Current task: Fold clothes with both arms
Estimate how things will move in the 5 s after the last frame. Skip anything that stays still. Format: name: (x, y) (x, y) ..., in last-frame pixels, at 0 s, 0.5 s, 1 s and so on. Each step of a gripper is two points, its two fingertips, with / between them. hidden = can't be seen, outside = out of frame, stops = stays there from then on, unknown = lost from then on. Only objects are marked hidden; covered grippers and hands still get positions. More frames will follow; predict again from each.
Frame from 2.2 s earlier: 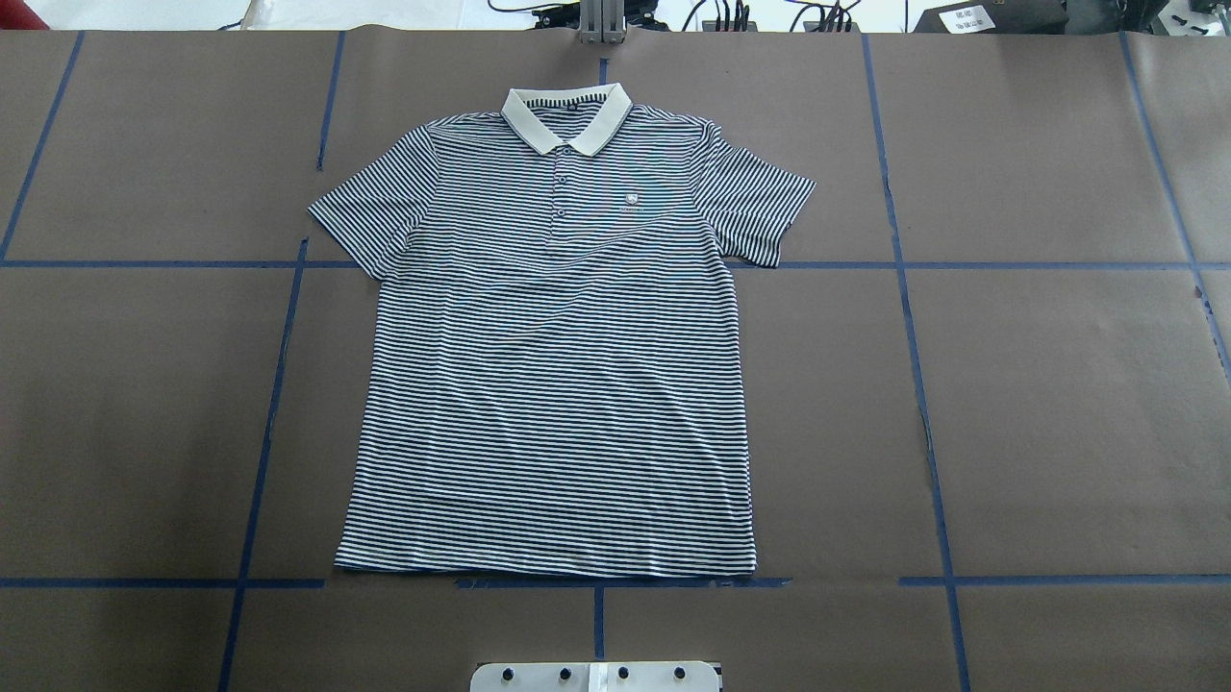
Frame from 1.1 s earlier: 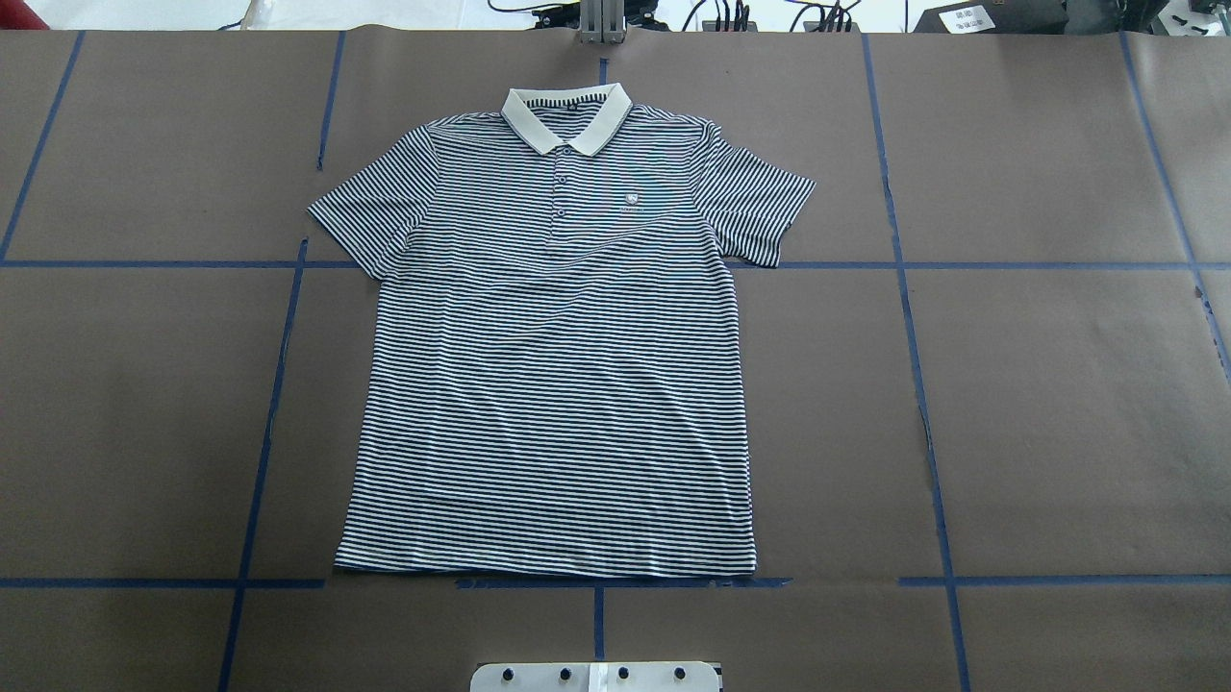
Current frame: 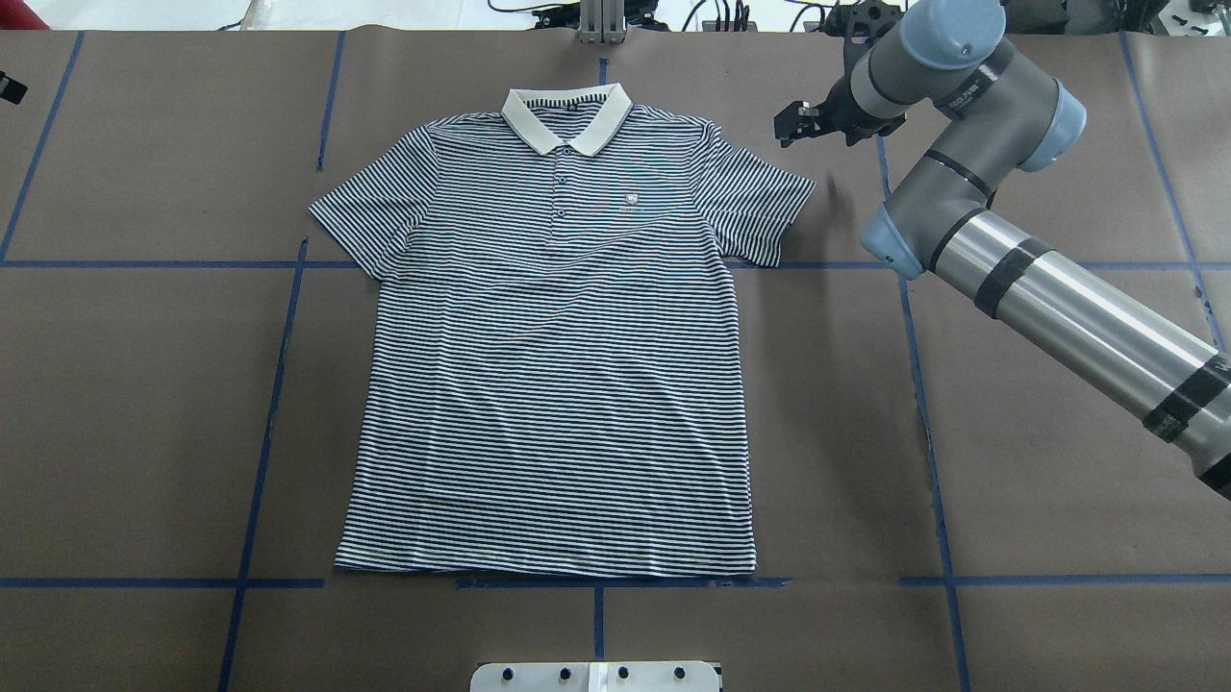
robot's left gripper: outside/(21, 96) outside/(22, 96) outside/(24, 93) outside/(25, 91) outside/(27, 90) outside/(30, 88) outside/(31, 85) outside/(33, 82) stops
robot's right gripper: (782, 145)/(842, 143) (775, 178)/(834, 175) (777, 193)/(834, 188) (786, 195)/(819, 191) (791, 184)/(795, 184) (795, 180)/(799, 180) (795, 180)/(831, 172) (794, 186)/(830, 178) (802, 187)/(815, 185) (803, 181)/(804, 181) (754, 159)/(755, 159)

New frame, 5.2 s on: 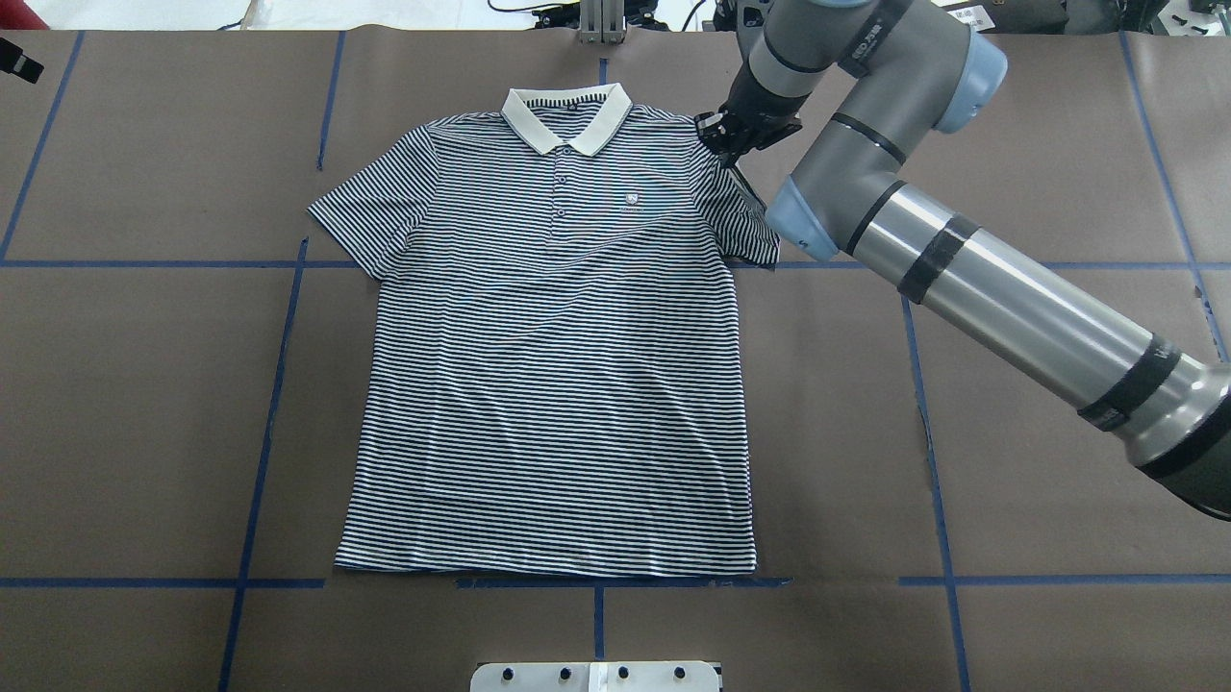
robot's left gripper: outside/(36, 77) outside/(35, 81) outside/(41, 74) (116, 63)/(181, 83) (259, 140)/(324, 142) (295, 195)/(360, 191) (286, 201)/(350, 198) (293, 210)/(356, 207) (296, 214)/(353, 212) (319, 211)/(346, 210) (345, 202)/(346, 202)
robot's right gripper: (724, 162)/(724, 162) (650, 153)/(650, 153) (630, 153)/(652, 150) (631, 155)/(694, 150) (739, 146)/(803, 147) (767, 145)/(838, 144) (766, 152)/(838, 150) stops

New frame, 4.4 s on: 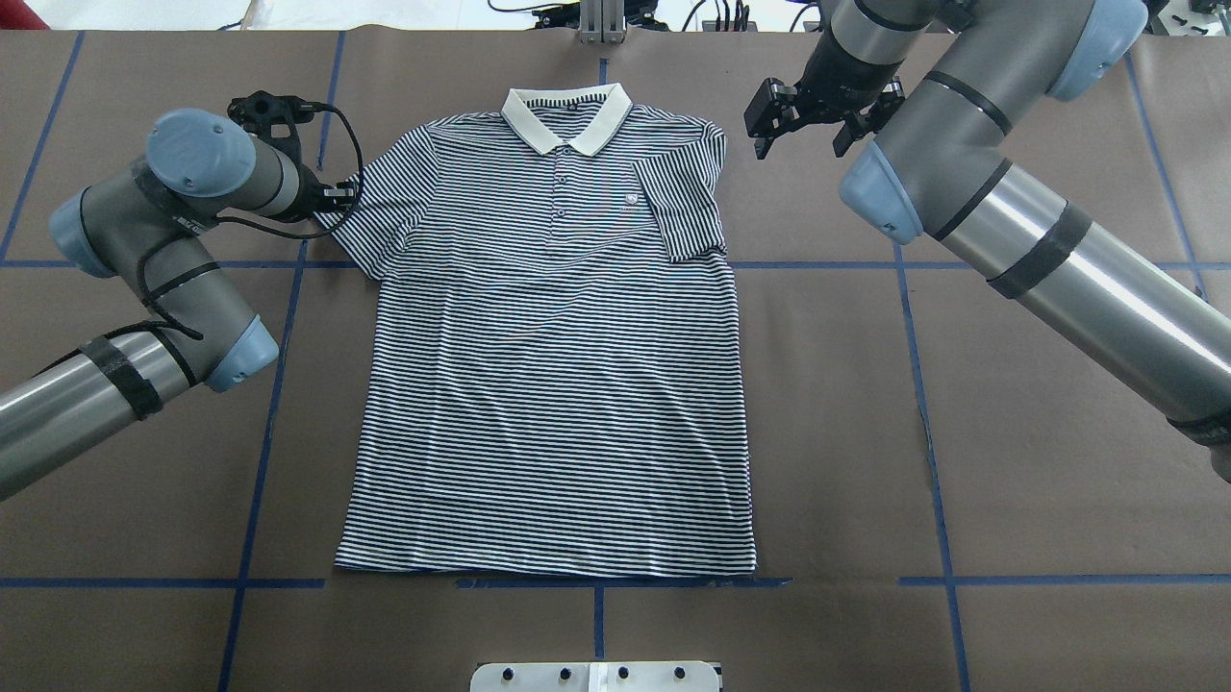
robot's left gripper: (315, 211)/(348, 210) (342, 205)/(343, 205) (398, 175)/(399, 175) (477, 177)/(478, 176) (487, 177)/(528, 163) (431, 206)/(495, 192) (353, 220)/(425, 218) (315, 222)/(389, 225) stops
robot's right gripper: (761, 155)/(833, 152) (765, 159)/(836, 156) (769, 164)/(841, 161) (769, 163)/(840, 160) (776, 167)/(847, 162) (777, 228)/(850, 227) (758, 379)/(833, 394) (729, 510)/(804, 528) (729, 559)/(804, 574) (725, 564)/(793, 578) (728, 550)/(787, 563)

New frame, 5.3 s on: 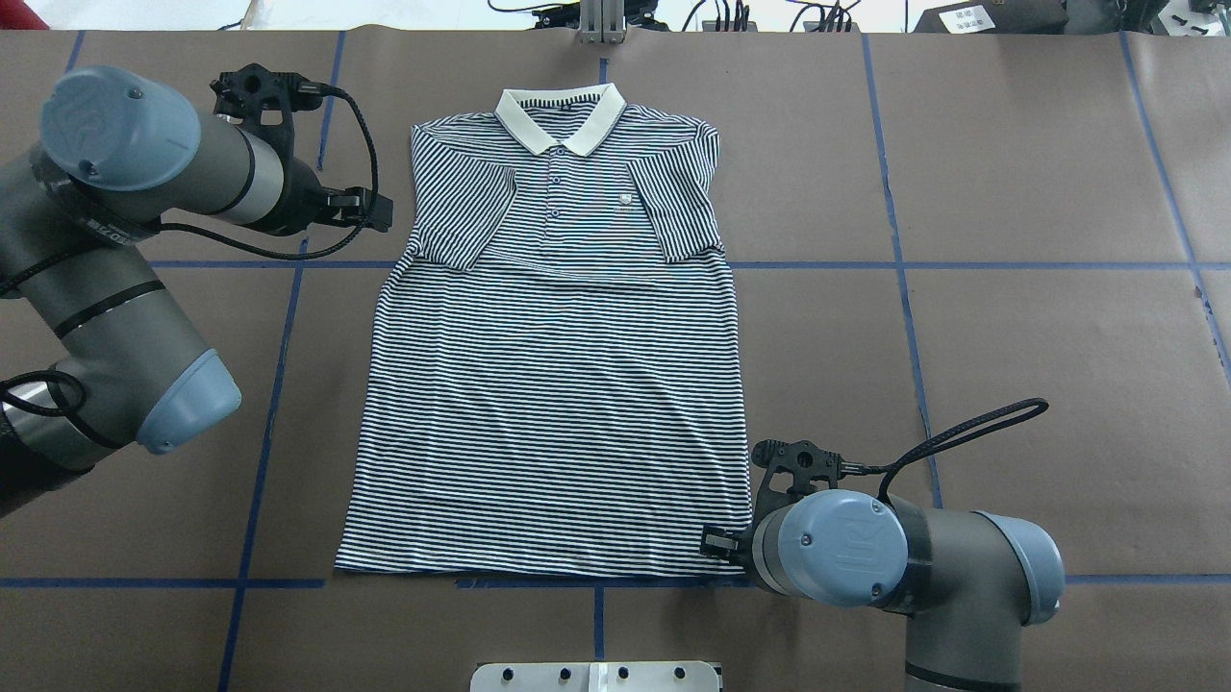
striped polo shirt: (554, 346) (554, 346) (557, 348) (558, 346) (558, 345) (558, 344) (558, 342) (559, 339) (575, 370) (603, 428) (605, 414)
robot's left gripper: (310, 221)/(384, 224) (309, 221)/(383, 224) (307, 225)/(381, 226) (273, 337)/(347, 319) (319, 514)/(390, 479) (327, 577)/(396, 540) (348, 568)/(378, 553) (365, 559)/(367, 558) (364, 564)/(366, 563) (372, 613)/(375, 612) (376, 640)/(379, 639)
robot's right gripper: (724, 548)/(780, 560) (732, 548)/(757, 554) (739, 541)/(742, 542) (736, 518)/(738, 519) (732, 512)/(734, 513) (732, 509)/(734, 510) (733, 507)/(735, 507) (736, 502)/(738, 502) (777, 523)/(780, 524) (827, 641)/(830, 641) (818, 618)/(820, 618)

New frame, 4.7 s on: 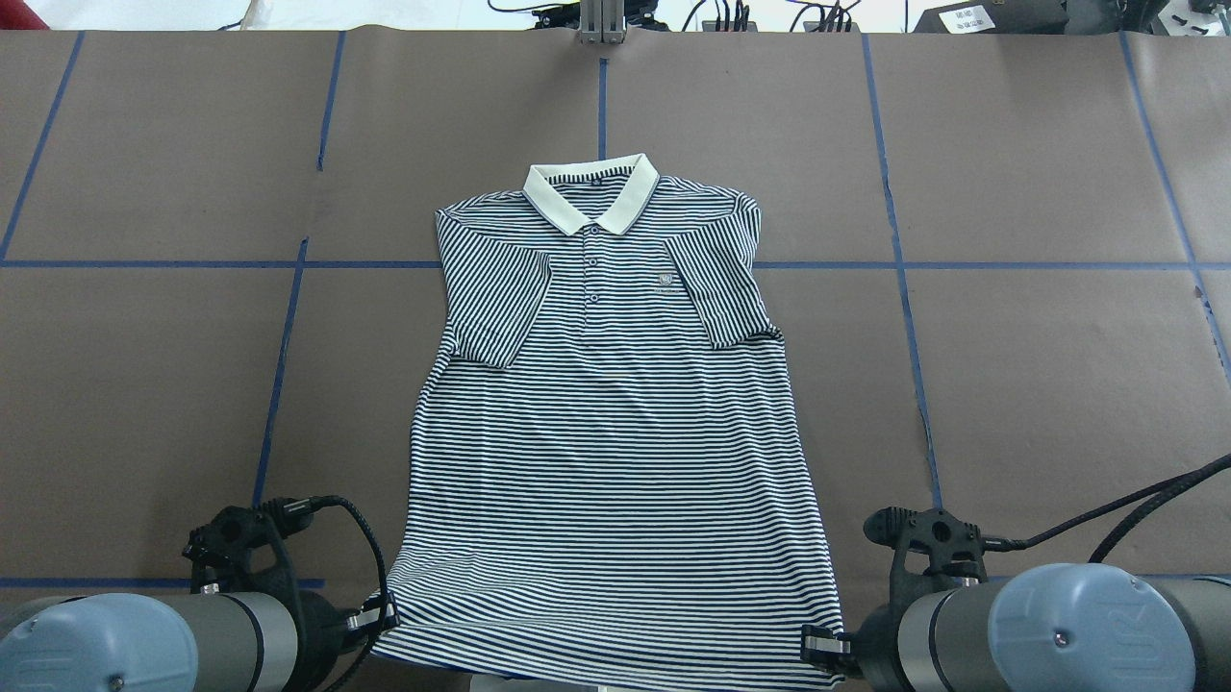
striped polo shirt: (608, 438) (603, 393) (603, 341) (599, 314) (597, 301) stops
robot's left gripper: (375, 642)/(378, 641) (385, 584)/(388, 583) (416, 380)/(418, 379) (411, 267)/(413, 266) (409, 206)/(411, 205) (403, 203)/(404, 202) (416, 194)/(418, 193) (399, 203)/(442, 185) (396, 197)/(458, 170) stops
robot's right gripper: (827, 663)/(830, 663) (811, 523)/(814, 523) (783, 300)/(786, 301) (752, 209)/(753, 209) (748, 181)/(750, 181) (758, 174)/(759, 174) (753, 174)/(756, 175) (736, 180)/(780, 182) (760, 263)/(826, 268) (753, 327)/(819, 330) (744, 354)/(807, 355)

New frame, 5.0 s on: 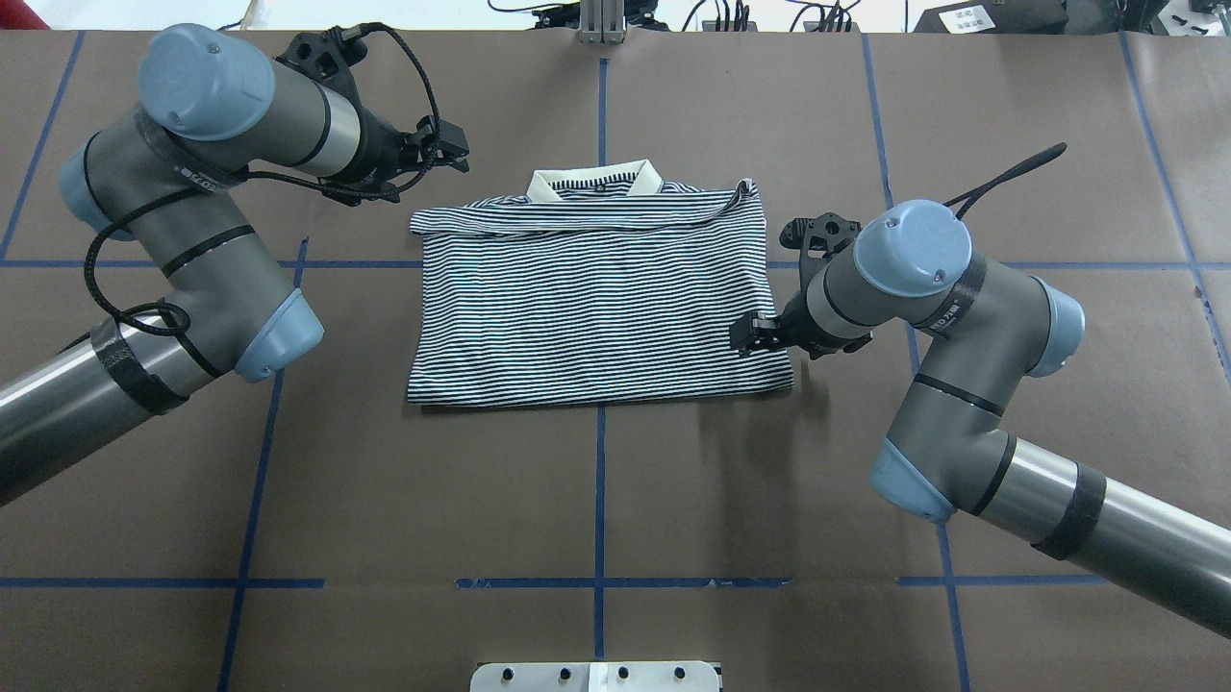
striped polo shirt: (598, 296) (598, 296) (619, 317) (666, 377) (710, 451) (712, 463) (712, 463) (712, 463) (712, 463) (712, 461) (689, 444)
robot's left gripper: (400, 194)/(463, 166) (400, 192)/(463, 164) (401, 190)/(464, 162) (401, 186)/(466, 157) (401, 186)/(468, 156) (435, 308)/(504, 272) (470, 462)/(535, 422) (477, 492)/(534, 455) (491, 483)/(520, 464) (504, 461)/(505, 460) (477, 395)/(478, 394)
robot's right gripper: (744, 354)/(807, 356) (758, 368)/(787, 368) (784, 386)/(785, 386) (845, 508)/(846, 508) (866, 620)/(872, 621) (817, 552)/(875, 558) (797, 429)/(878, 446) (795, 401)/(876, 419) stops

